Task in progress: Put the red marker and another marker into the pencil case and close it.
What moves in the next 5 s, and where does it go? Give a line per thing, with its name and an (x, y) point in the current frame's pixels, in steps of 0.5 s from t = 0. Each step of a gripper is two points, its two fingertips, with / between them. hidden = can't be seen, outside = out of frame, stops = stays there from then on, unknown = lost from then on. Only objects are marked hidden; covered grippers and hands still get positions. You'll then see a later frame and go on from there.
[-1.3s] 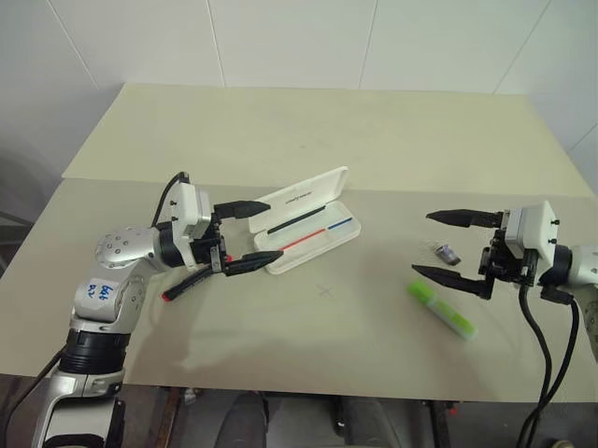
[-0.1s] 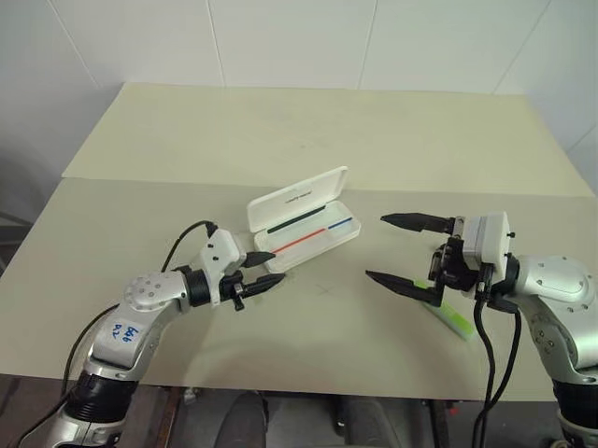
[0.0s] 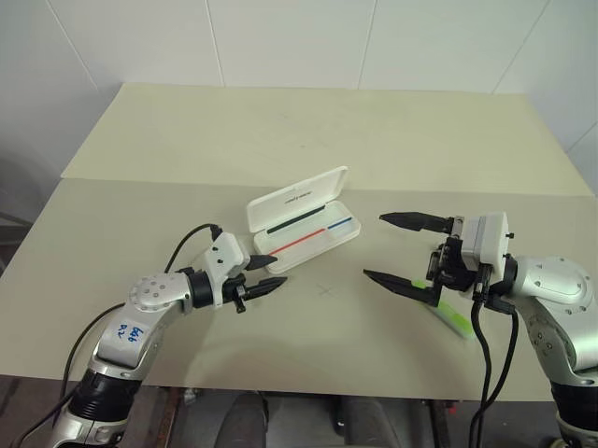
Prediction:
white pencil case: (304, 221) (306, 221) (309, 221) (317, 227) (340, 255) (340, 272) (340, 273) (338, 272) (336, 272) stops
left gripper: (278, 259)/(288, 278) (282, 261)/(289, 275) (286, 263)/(290, 272) (291, 267)/(293, 273) (303, 290)/(305, 298) (298, 301)/(299, 309) (306, 301)/(305, 326) (254, 287)/(263, 322) (203, 273)/(221, 318) (148, 270)/(172, 306) (162, 269)/(185, 302)
right gripper: (378, 217)/(363, 271) (378, 210)/(360, 264) (378, 203)/(357, 258) (382, 210)/(361, 265) (416, 240)/(398, 292) (411, 240)/(392, 293) (411, 234)/(391, 287) (394, 218)/(376, 273) (377, 202)/(362, 259) (358, 211)/(353, 272) (354, 228)/(354, 291)

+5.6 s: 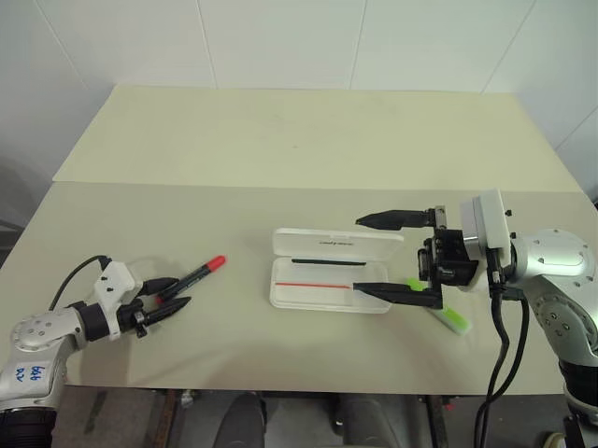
black marker with red cap: (191, 280) (195, 279) (243, 280) (287, 277) (313, 275) (326, 266) (323, 266) (321, 267) (320, 267) (314, 264) (312, 264)
green highlighter: (437, 307) (439, 307) (441, 309) (440, 309) (440, 309) (438, 307) (437, 306) (436, 305) (436, 304) (428, 297) (422, 282)
small purple eraser: hidden hidden hidden hidden hidden hidden hidden (439, 249) (439, 249) (432, 246) (428, 244)
left gripper: (179, 280)/(192, 298) (183, 282)/(193, 290) (228, 278)/(234, 291) (273, 272)/(276, 288) (299, 269)/(301, 282) (307, 260)/(310, 276) (297, 260)/(299, 290) (287, 260)/(288, 304) (281, 253)/(281, 307) (279, 251)/(279, 307) (270, 253)/(268, 309)
right gripper: (355, 222)/(352, 285) (355, 217)/(350, 279) (359, 219)/(352, 281) (363, 217)/(352, 279) (363, 216)/(349, 277) (369, 215)/(353, 274) (397, 226)/(376, 275) (425, 237)/(398, 277) (452, 275)/(423, 304) (462, 289)/(439, 315) (448, 288)/(433, 302)

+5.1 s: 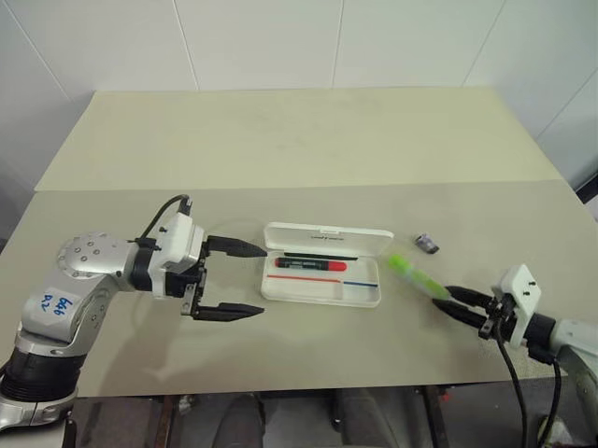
green highlighter: (421, 279) (406, 298) (341, 290) (315, 287) (304, 287) stops
left gripper: (268, 254)/(265, 310) (249, 260)/(246, 315) (239, 263)/(237, 316) (239, 268)/(237, 322) (241, 269)/(238, 323) (242, 268)/(239, 322) (255, 266)/(255, 320) (275, 258)/(278, 312) (281, 249)/(285, 304) (286, 245)/(289, 300) (287, 242)/(290, 298)
right gripper: (445, 287)/(432, 300) (436, 299)/(432, 318) (368, 286)/(365, 306) (338, 281)/(338, 300) (325, 281)/(325, 302) (318, 268)/(318, 300) (389, 260)/(380, 299) (428, 242)/(403, 268) (436, 234)/(407, 253) (438, 235)/(412, 250) (435, 237)/(424, 244)

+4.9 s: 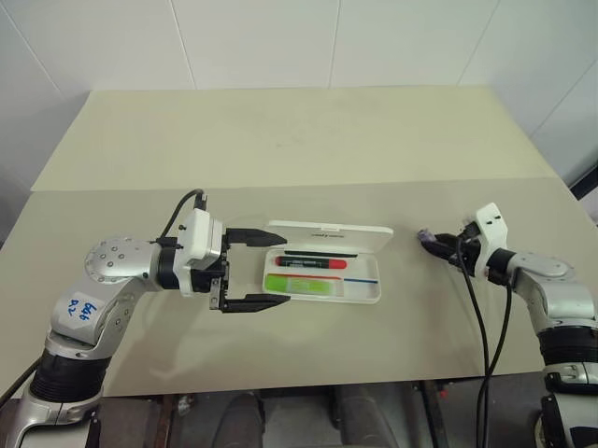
small purple eraser: (428, 238) (442, 243) (401, 263) (372, 278) (357, 288) (353, 286) (354, 283) (357, 291) stops
left gripper: (288, 242)/(291, 298) (285, 242)/(287, 298) (278, 250)/(277, 306) (268, 257)/(267, 312) (266, 262)/(265, 317) (265, 262)/(265, 317) (265, 260)/(265, 316) (262, 260)/(262, 315) (250, 251)/(253, 306) (244, 255)/(245, 276) (239, 210)/(241, 216)
right gripper: (433, 236)/(421, 243) (446, 241)/(436, 247) (407, 259)/(398, 270) (377, 274)/(371, 286) (361, 282)/(356, 295) (358, 280)/(353, 293) (358, 277)/(354, 290) (360, 266)/(360, 294) (395, 248)/(389, 293) (396, 239)/(387, 289) (393, 231)/(382, 281)

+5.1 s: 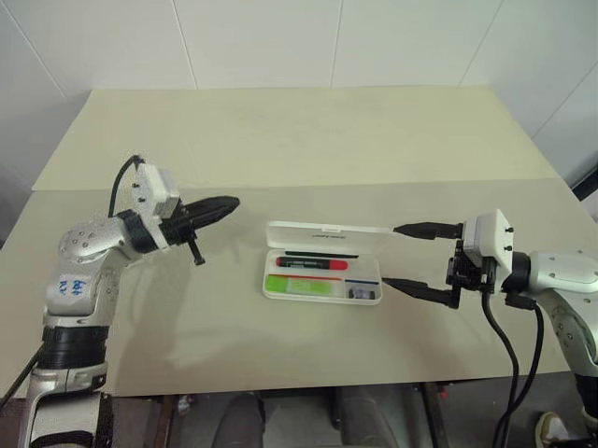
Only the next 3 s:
white pencil case: (325, 262) (326, 262) (326, 275) stops
left gripper: (238, 199)/(240, 203) (278, 210)/(278, 214) (285, 241)/(285, 245) (292, 261)/(292, 265) (300, 267)/(301, 271) (303, 247)/(303, 251) (237, 224)/(253, 261)
right gripper: (392, 230)/(381, 279) (401, 216)/(385, 263) (404, 195)/(387, 243) (406, 187)/(385, 233) (403, 184)/(381, 229) (392, 187)/(370, 231) (406, 188)/(382, 231)

